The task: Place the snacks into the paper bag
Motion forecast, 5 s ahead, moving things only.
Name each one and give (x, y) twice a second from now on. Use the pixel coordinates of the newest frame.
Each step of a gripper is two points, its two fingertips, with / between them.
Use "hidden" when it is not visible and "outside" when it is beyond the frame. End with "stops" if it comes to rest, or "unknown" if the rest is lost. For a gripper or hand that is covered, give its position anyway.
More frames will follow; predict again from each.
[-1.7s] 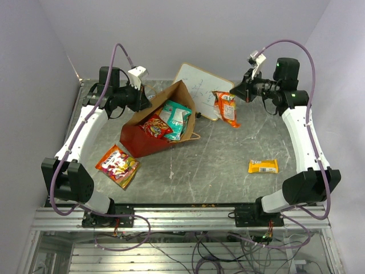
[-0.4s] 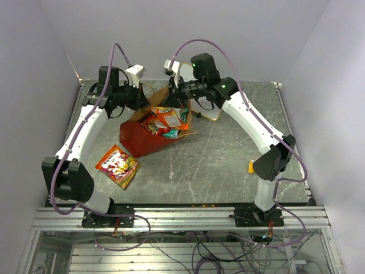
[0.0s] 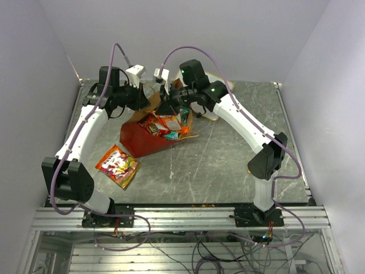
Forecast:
orange and white snack packet: (172, 123) (177, 120) (179, 121) (181, 123) (180, 122) (179, 122) (177, 121) (175, 120) (175, 119) stops
robot's right gripper: (156, 114)/(156, 113) (164, 108)/(165, 105) (175, 111)/(176, 108) (171, 120)/(171, 118) (174, 116)/(178, 106) (186, 125)/(188, 106) (183, 128)/(185, 111) (174, 125)/(176, 113) (174, 126)/(177, 108) (206, 107)/(215, 89) (229, 128)/(241, 116)

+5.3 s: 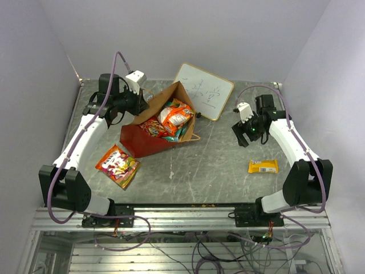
yellow snack bar: (263, 166) (263, 166) (263, 166) (261, 163) (244, 147) (226, 123) (196, 104) (161, 109) (151, 118) (153, 124) (153, 126)
robot's right gripper: (240, 144)/(251, 135) (246, 157)/(255, 149) (248, 161)/(252, 157) (248, 160)/(249, 160) (239, 138)/(240, 138) (224, 114)/(224, 114) (188, 87)/(188, 86) (155, 95)/(155, 94) (142, 108)/(142, 108) (149, 119)/(150, 117) (148, 121)/(150, 111)

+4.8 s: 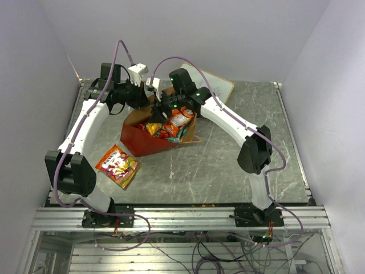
red paper bag: (159, 123) (157, 121) (153, 118) (151, 117) (150, 116) (151, 117) (160, 125) (154, 121) (146, 115) stops
orange and white snack packet: (178, 120) (177, 117) (172, 113) (172, 112) (171, 111) (172, 113) (180, 124) (171, 118) (161, 109) (156, 107) (156, 106)
yellow snack bar: (153, 128) (152, 123) (148, 118) (147, 118) (146, 117) (147, 119) (157, 130) (151, 127) (141, 117) stops
robot's left gripper: (150, 103)/(150, 103) (148, 101)/(148, 101) (144, 98)/(144, 98) (140, 94)/(140, 94) (129, 91)/(135, 93) (124, 86)/(138, 90) (129, 89)/(142, 95) (128, 91)/(141, 97) (112, 76)/(130, 85) (132, 99)/(144, 112) (143, 108)/(150, 124)
robot's right gripper: (149, 122)/(151, 114) (146, 119)/(149, 106) (160, 104)/(167, 88) (179, 93)/(190, 83) (184, 94)/(194, 85) (195, 96)/(206, 86) (195, 133)/(200, 125) (179, 126)/(182, 120) (171, 112)/(174, 107) (168, 105)/(172, 102) (169, 106)/(173, 103)

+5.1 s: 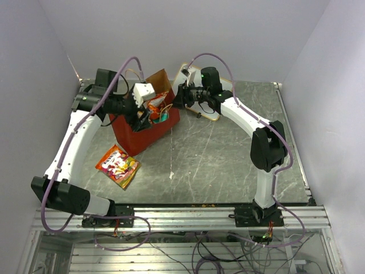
orange and white snack packet: (156, 106) (156, 104) (156, 102) (150, 99) (150, 100) (150, 103) stops
yellow snack bar: (140, 115) hidden hidden hidden hidden hidden (130, 113) stops
Fox's fruit candy packet: (118, 166) (118, 166) (118, 166) (118, 166) (118, 166) (118, 166) (118, 166) (118, 166) (118, 166) (118, 166) (99, 153)
robot's left gripper: (146, 110)/(153, 126) (153, 123)/(154, 124) (148, 119)/(148, 119) (146, 119)/(146, 119) (145, 116)/(151, 121) (127, 111)/(138, 120) (99, 125)/(112, 132) (86, 155)/(98, 159) (96, 157)/(105, 159) (105, 158)/(108, 159) (98, 156)/(98, 156)
robot's right gripper: (169, 106)/(173, 103) (169, 107)/(174, 103) (172, 126)/(176, 118) (158, 126)/(162, 122) (159, 129)/(161, 124) (164, 130)/(166, 125) (170, 134)/(172, 129) (182, 132)/(184, 127) (188, 130)/(191, 125) stops

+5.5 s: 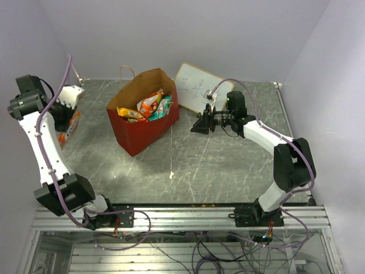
orange and white snack packet: (150, 103) (150, 103) (150, 103) (150, 103) (150, 103) (149, 105) (149, 106) (149, 107) (148, 108) stops
Fox's fruit candy packet: (66, 128) (78, 91) (110, 71) (137, 70) (149, 74) (148, 83) (151, 91) (152, 94) (154, 97) (154, 98) (153, 103)
robot's left gripper: (70, 127)/(70, 127) (59, 76)/(59, 76) (99, 53)/(99, 53) (129, 61)/(129, 61) (141, 66)/(141, 66) (138, 85)/(138, 85) (137, 94)/(139, 95) (130, 101)/(135, 104) (127, 100)/(138, 110) (143, 94)/(151, 102) (154, 94)/(158, 98)
robot's right gripper: (191, 130)/(193, 126) (192, 130)/(193, 127) (193, 129)/(195, 126) (193, 128)/(195, 125) (193, 128)/(195, 125) (193, 129)/(195, 126) (193, 129)/(195, 126) (192, 130)/(195, 127) (179, 132)/(181, 129) (171, 132)/(172, 129) (168, 132)/(170, 129)

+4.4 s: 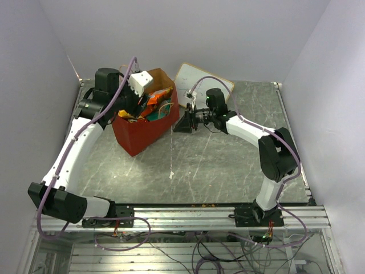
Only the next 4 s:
Fox's fruit candy packet: (154, 98) (153, 103) (153, 107) stops
robot's left gripper: (138, 97)/(148, 107) (153, 90)/(158, 94) (152, 104)/(156, 108) (148, 106)/(154, 111) (136, 88)/(147, 96) (85, 81)/(107, 83) (78, 99)/(102, 101) (75, 108)/(99, 109) (78, 108)/(102, 109)
robot's right gripper: (173, 131)/(175, 127) (169, 133)/(170, 129) (167, 131)/(169, 128) (167, 129)/(169, 125) (188, 124)/(192, 115) (227, 106)/(245, 100) (242, 112)/(264, 107) (250, 115)/(273, 111) (252, 114)/(275, 111)

